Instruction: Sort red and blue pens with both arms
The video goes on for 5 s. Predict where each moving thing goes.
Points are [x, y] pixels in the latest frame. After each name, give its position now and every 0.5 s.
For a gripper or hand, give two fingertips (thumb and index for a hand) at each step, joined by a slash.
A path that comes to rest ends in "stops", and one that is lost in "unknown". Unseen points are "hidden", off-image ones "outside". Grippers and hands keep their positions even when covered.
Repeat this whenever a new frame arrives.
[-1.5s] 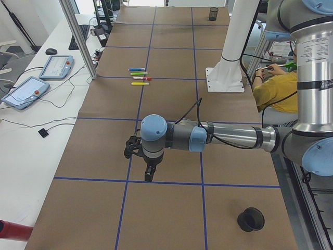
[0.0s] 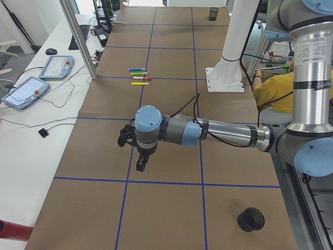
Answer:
left gripper (near arm): [139, 171]/[140, 170] [138, 149]/[139, 148] [136, 127]/[137, 126] [134, 106]/[135, 104] [141, 88]/[141, 86] [144, 80]/[144, 78] [145, 77]/[146, 74] [146, 78]/[147, 75] [147, 79]/[147, 76] stops
hand on the right: [289, 67]/[290, 63] [289, 66]/[290, 62] [290, 65]/[290, 61] [291, 65]/[290, 60] [289, 65]/[288, 61] [288, 65]/[287, 61] [287, 65]/[286, 61] [279, 69]/[278, 66] [269, 76]/[268, 73] outside outside

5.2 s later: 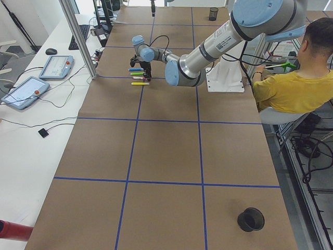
white marker with red cap: [142, 78] [142, 78] [143, 75] [145, 70] [148, 67] [155, 83] [163, 102] [182, 131] [208, 156] [230, 181] [238, 204]
green-handled reacher tool: [280, 66] [276, 63] [274, 61] [274, 62] [274, 62] [275, 62] [275, 62] hidden hidden [273, 65] [272, 64]
left gripper (near arm): [148, 80]/[148, 78] [148, 79]/[148, 78] [149, 77]/[149, 76] [152, 72]/[153, 70] [156, 70]/[157, 68] [163, 87]/[164, 85] [172, 108]/[173, 105] [192, 136]/[193, 134] [219, 161]/[221, 158] [242, 185]/[244, 182] [249, 209]/[252, 206]
hand on the left: [264, 68]/[264, 65] [262, 69]/[261, 66] [260, 70]/[258, 68] [260, 71]/[258, 68] [261, 72]/[259, 69] outside outside outside outside [263, 68]/[261, 66] [264, 67]/[262, 64]

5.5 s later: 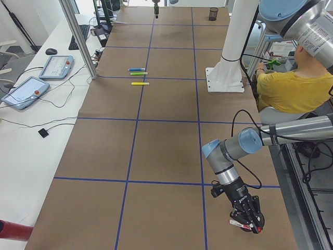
white marker with red cap: [245, 226] [255, 222] [264, 218] [270, 218] [270, 221] [267, 221] [262, 221] [257, 221] stops
left gripper (near arm): [257, 232]/[259, 229] [267, 229]/[270, 225] [278, 226]/[280, 221] [284, 227]/[287, 222] [285, 230]/[287, 224] [281, 229]/[284, 224] [279, 231]/[283, 221] [277, 233]/[283, 217] [265, 226]/[276, 208] [252, 218]/[268, 198] [227, 203]/[239, 189]

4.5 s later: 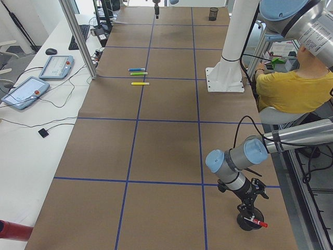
left gripper (near arm): [252, 217]/[267, 198] [226, 203]/[238, 189] [200, 188]/[208, 180] [174, 174]/[178, 171] [156, 177]/[158, 175] [148, 181]/[149, 179] [142, 185]/[142, 184] [140, 187]/[141, 186] [141, 188]/[141, 186] stops
right gripper (far arm): [157, 19]/[158, 18] [157, 19]/[157, 18] [156, 19]/[157, 18] [156, 19]/[157, 18] [153, 22]/[154, 21] [151, 32]/[152, 31] [150, 44]/[150, 41] [144, 53]/[145, 48] [140, 60]/[142, 53] [139, 65]/[141, 58] [139, 69]/[141, 63]

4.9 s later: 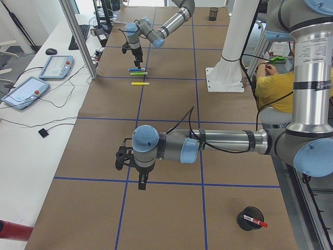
blue pen: [137, 69] [137, 69] [137, 69] [137, 69] [137, 69] [137, 68] [136, 64] [136, 60] [140, 48] [145, 34] [155, 24]
green-handled reacher tool: [274, 60] [274, 62] [275, 63] [275, 63] [275, 63] [275, 64] [274, 66] stops
right gripper (far arm): [139, 69]/[140, 63] [141, 70]/[142, 65] [143, 71]/[143, 68] [143, 70]/[143, 68] [143, 70]/[144, 69] [143, 69]/[144, 67] [143, 65]/[144, 64] [143, 62]/[144, 60] [148, 49]/[148, 47] [153, 35]/[154, 33] [161, 24]/[162, 22]
hand on the right: [266, 69]/[267, 65] [265, 70]/[266, 65] [265, 70]/[266, 66] [267, 73]/[268, 70] [268, 74]/[268, 72] [268, 73]/[268, 70] [271, 73]/[271, 70] [273, 73]/[274, 71] [271, 74]/[272, 72] [268, 75]/[268, 73] outside

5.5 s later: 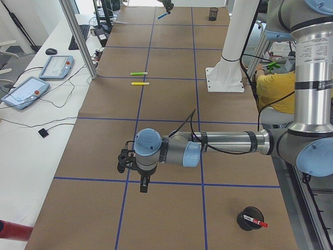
blue pen: [163, 15] [180, 4] hidden hidden hidden hidden hidden [214, 1] [214, 2] stops
green-handled reacher tool: [271, 65] [271, 67] [272, 68] [274, 68] [278, 68] [280, 68] [277, 69] [275, 70] [275, 69] stops
left gripper (near arm): [143, 192]/[144, 191] [145, 193]/[145, 192] [147, 194]/[147, 193] [149, 195]/[150, 194] stops
hand on the left: [263, 67]/[262, 64] [264, 69]/[262, 65] [266, 68]/[263, 65] [267, 67]/[265, 64] [273, 67]/[271, 64] [276, 68]/[275, 64] [275, 69]/[274, 66] [274, 70]/[272, 67] [273, 66]/[271, 63] [272, 62]/[270, 58] [272, 58]/[268, 53]
hand on the right: outside outside outside [278, 69]/[278, 64] [280, 68]/[280, 63] [280, 65]/[279, 61] [278, 66]/[276, 63] [276, 68]/[273, 65] [275, 70]/[273, 67] [274, 71]/[273, 69] [274, 73]/[272, 71]

